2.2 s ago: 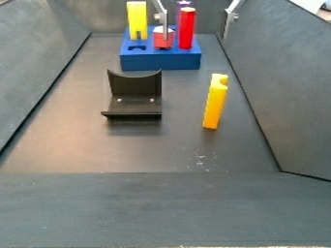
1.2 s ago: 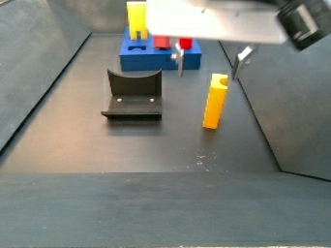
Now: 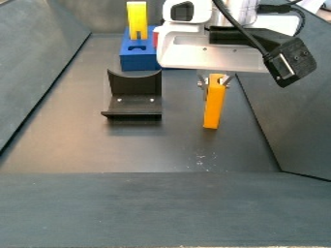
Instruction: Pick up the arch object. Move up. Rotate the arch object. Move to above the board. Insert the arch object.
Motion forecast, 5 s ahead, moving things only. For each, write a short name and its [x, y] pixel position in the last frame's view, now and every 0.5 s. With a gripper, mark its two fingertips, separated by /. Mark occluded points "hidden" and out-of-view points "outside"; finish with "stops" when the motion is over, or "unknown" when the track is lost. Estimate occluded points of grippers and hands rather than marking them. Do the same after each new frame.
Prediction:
orange-yellow arch block: [214, 100] [212, 97] [215, 82] [221, 59] [229, 36] [237, 13] [238, 9] [238, 10] [238, 11] [235, 21] [232, 38]
gripper: [202, 97]/[221, 99] [199, 94]/[217, 95] [199, 82]/[218, 84] [206, 59]/[225, 60] [216, 25]/[237, 27] outside outside/[246, 2] outside/[245, 3] outside/[242, 4] outside/[239, 4] [229, 21]/[234, 28]

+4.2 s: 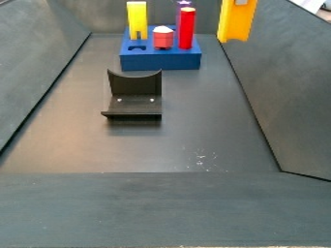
orange-yellow arch block: [237, 11] [234, 28] [230, 45] [226, 64] [222, 80] [220, 86] stops
gripper: outside/[241, 4] [232, 2]/[238, 9] [226, 32]/[231, 40] [222, 56]/[226, 64] [218, 76]/[221, 84] [215, 67]/[223, 86] [220, 43]/[230, 60] [214, 44]/[237, 61] [209, 46]/[243, 60] [206, 48]/[246, 57] [205, 51]/[246, 54]

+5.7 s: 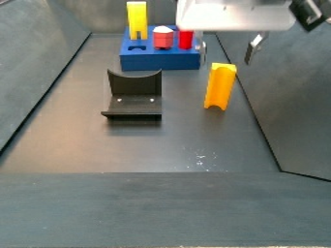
orange-yellow arch block: [220, 86] [221, 86] [227, 74] [238, 49] [248, 25] [257, 4] hidden hidden hidden hidden hidden
gripper: [205, 62]/[244, 62] [202, 80]/[239, 80] [216, 74]/[233, 73] [225, 48]/[244, 46] [234, 18]/[254, 16] outside outside outside outside outside outside

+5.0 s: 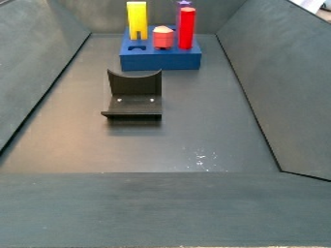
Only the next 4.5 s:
orange-yellow arch block: hidden hidden hidden hidden [145, 0] [141, 5] [138, 12] [138, 24] [139, 30] [140, 37]
gripper: outside outside outside outside outside outside [131, 7]/[145, 7] [130, 20]/[143, 20] [128, 25]/[141, 25] [133, 33]/[146, 33]

